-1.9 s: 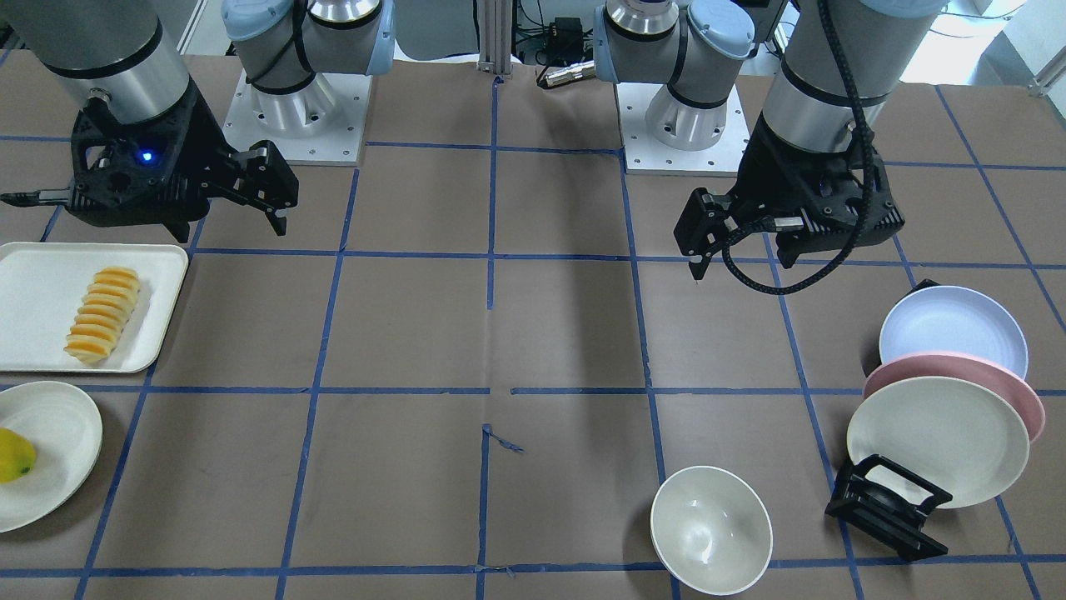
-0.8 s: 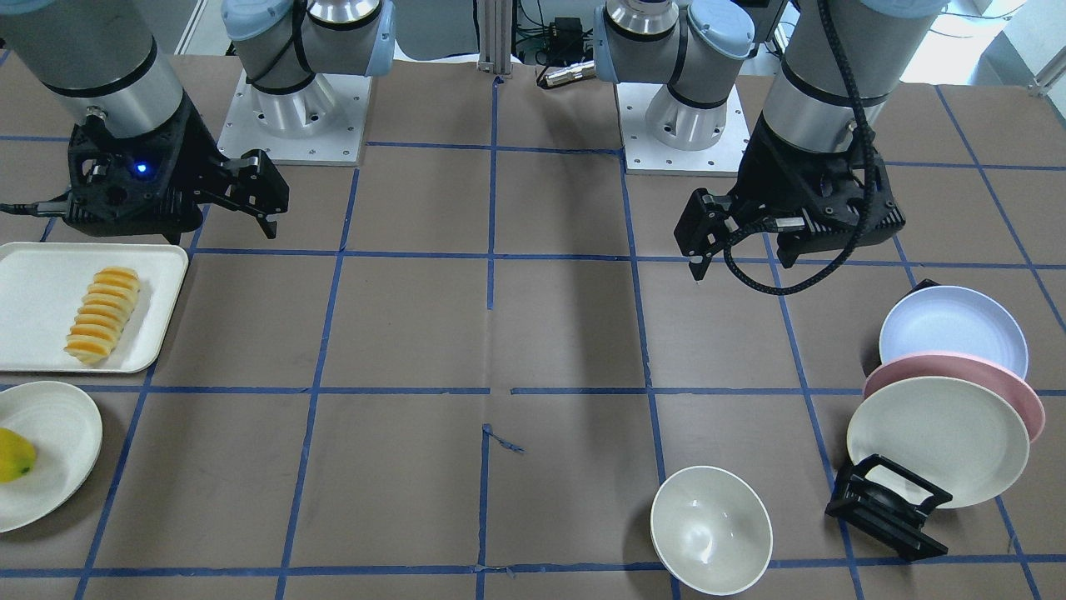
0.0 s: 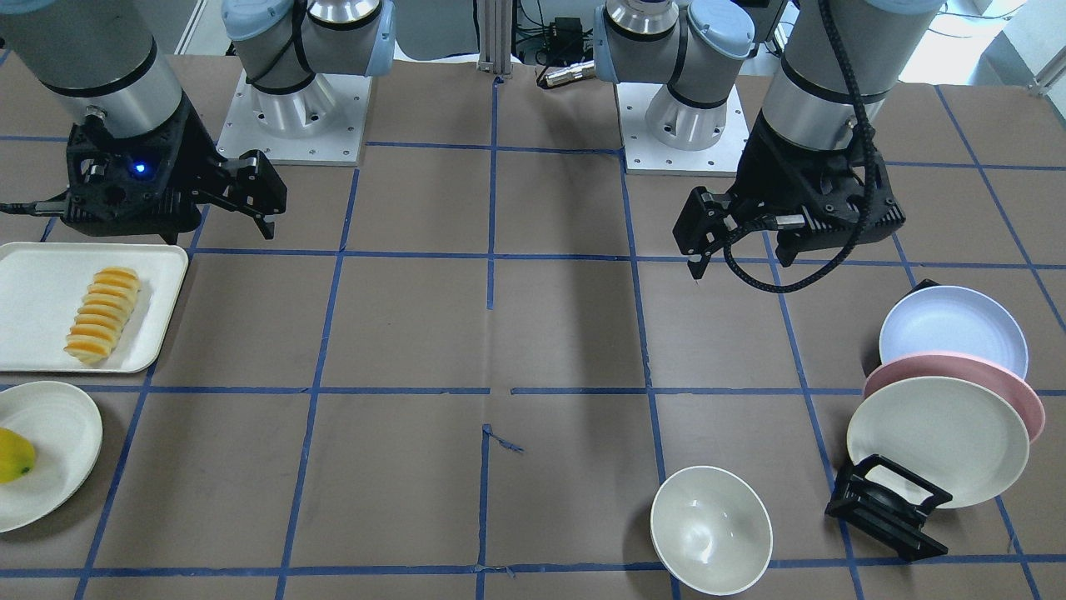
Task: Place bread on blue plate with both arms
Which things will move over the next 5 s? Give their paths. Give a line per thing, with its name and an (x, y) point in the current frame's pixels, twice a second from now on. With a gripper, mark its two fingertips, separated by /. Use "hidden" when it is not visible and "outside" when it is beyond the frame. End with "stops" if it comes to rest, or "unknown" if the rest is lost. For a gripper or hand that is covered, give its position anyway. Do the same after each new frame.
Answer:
sliced yellow bread loaf: (103, 313) (103, 313) (103, 313) (103, 313) (103, 313) (103, 313) (102, 313) (100, 313) (80, 304) (59, 296) (37, 291)
robot's left gripper: (776, 261)/(697, 272) (783, 261)/(703, 273) (869, 250)/(794, 272) (1030, 229)/(978, 266) outside/(1039, 278) (1052, 247)/(1022, 292) (1005, 284)/(978, 324) (996, 293)/(975, 325) (1000, 294)/(983, 319) (994, 305)/(987, 316) (998, 308)/(998, 308)
robot's right gripper: (268, 233)/(181, 237) (241, 238)/(156, 240) (192, 244)/(109, 240) (139, 269)/(68, 262) (133, 293)/(72, 285) (131, 312)/(71, 307) (133, 315)/(78, 315) (118, 317)/(86, 318) (93, 309)/(84, 309) (66, 301)/(57, 301) (44, 295)/(36, 295)

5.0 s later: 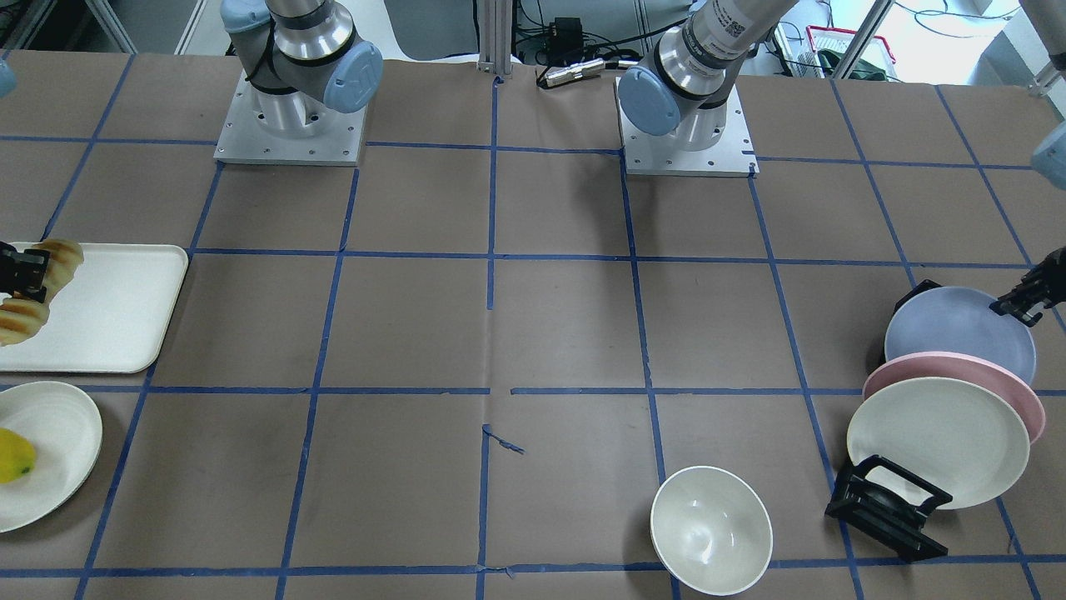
sliced yellow bread loaf: (37, 292) (77, 277) (116, 280) (154, 286) (192, 292) (254, 302) (320, 313) (378, 325) (422, 340) (465, 354) (477, 362)
blue plate: (961, 340) (984, 320) (887, 312) (775, 305) (664, 298) (589, 326) (521, 361) (476, 383) stops
robot's left gripper: (997, 308)/(997, 308) (1028, 281)/(1028, 281) (1047, 204)/(1047, 204) (955, 181)/(955, 181) (764, 259)/(764, 259) (606, 359)/(606, 359) (547, 380)/(547, 380) (552, 407)/(536, 400) (613, 381)/(552, 356) (728, 264)/(652, 249) (753, 248)/(673, 242)
robot's right gripper: (45, 295)/(37, 295) (79, 279)/(71, 280) (124, 269)/(115, 271) (171, 262)/(162, 263) (197, 286)/(189, 289) (273, 322)/(265, 324) (336, 323)/(328, 324) (392, 324)/(385, 324) (446, 344)/(440, 345) (473, 357)/(464, 357) (490, 361)/(440, 362)

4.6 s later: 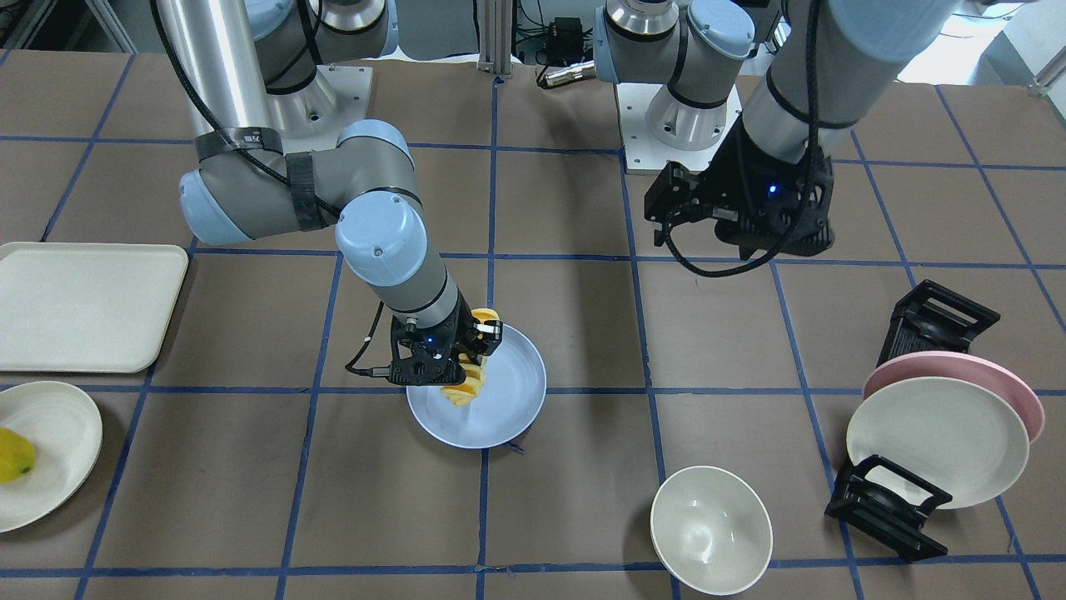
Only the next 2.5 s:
sliced yellow bread loaf: (471, 357) (478, 363) (485, 369) stops
robot's left gripper: (737, 252)/(660, 240) (753, 254)/(673, 248) (750, 267)/(672, 262) (755, 259)/(676, 255) stops
robot's right gripper: (476, 357)/(461, 357) (490, 364)/(435, 364) (382, 350)/(308, 355) (290, 254)/(201, 261) (281, 224)/(191, 227) (272, 219)/(180, 221)

